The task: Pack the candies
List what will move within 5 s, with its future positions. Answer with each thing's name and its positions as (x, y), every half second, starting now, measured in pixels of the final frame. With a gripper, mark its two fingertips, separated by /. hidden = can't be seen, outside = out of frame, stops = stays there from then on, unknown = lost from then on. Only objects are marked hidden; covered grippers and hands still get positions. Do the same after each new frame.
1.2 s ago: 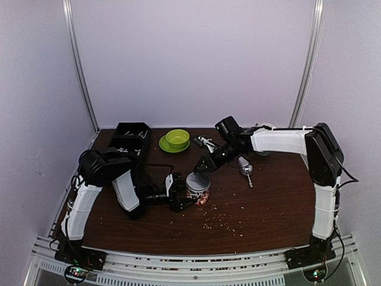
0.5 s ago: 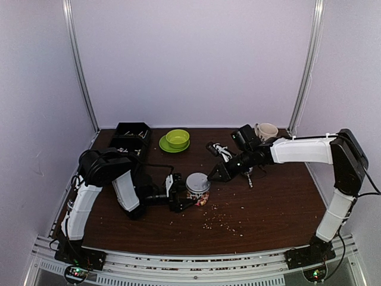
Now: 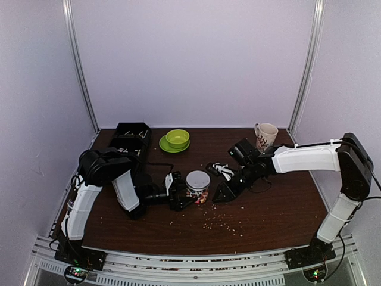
robot's right gripper: (213, 201)/(216, 199) (209, 165)/(218, 145) (209, 185)/(204, 161) (206, 193)/(199, 171) (205, 196)/(198, 175) (204, 195)/(198, 177) (201, 193)/(199, 176) (199, 188)/(205, 172) (196, 187)/(205, 172) (195, 192)/(200, 175) (194, 192)/(200, 176)

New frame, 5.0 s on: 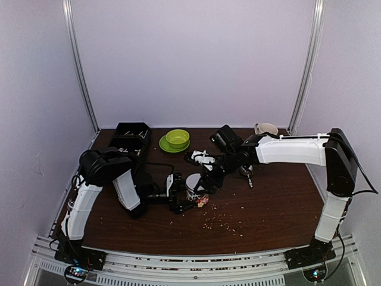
clear candy jar: (198, 194) (198, 191) (204, 186) (218, 173) (229, 159) (229, 150) (230, 144) (232, 145) stops
silver jar lid: (197, 182) (197, 180) (204, 175) (219, 162) (229, 149) (228, 140) (229, 134) (233, 135) stops
robot's left gripper: (194, 187)/(197, 203) (192, 185)/(197, 200) (190, 182)/(197, 199) (189, 181)/(196, 198) (189, 181)/(196, 198) (187, 180)/(195, 197) (186, 180)/(195, 196) (182, 178)/(192, 194) (176, 158)/(190, 172) (144, 134)/(165, 142) (89, 133)/(113, 135)
robot's right gripper: (194, 192)/(200, 176) (192, 188)/(203, 173) (197, 183)/(209, 170) (212, 171)/(226, 160) (228, 155)/(243, 145) (221, 142)/(237, 134) (223, 138)/(239, 131) (223, 137)/(242, 131) (232, 125)/(252, 119) (258, 124)/(280, 120) (281, 139)/(304, 136)

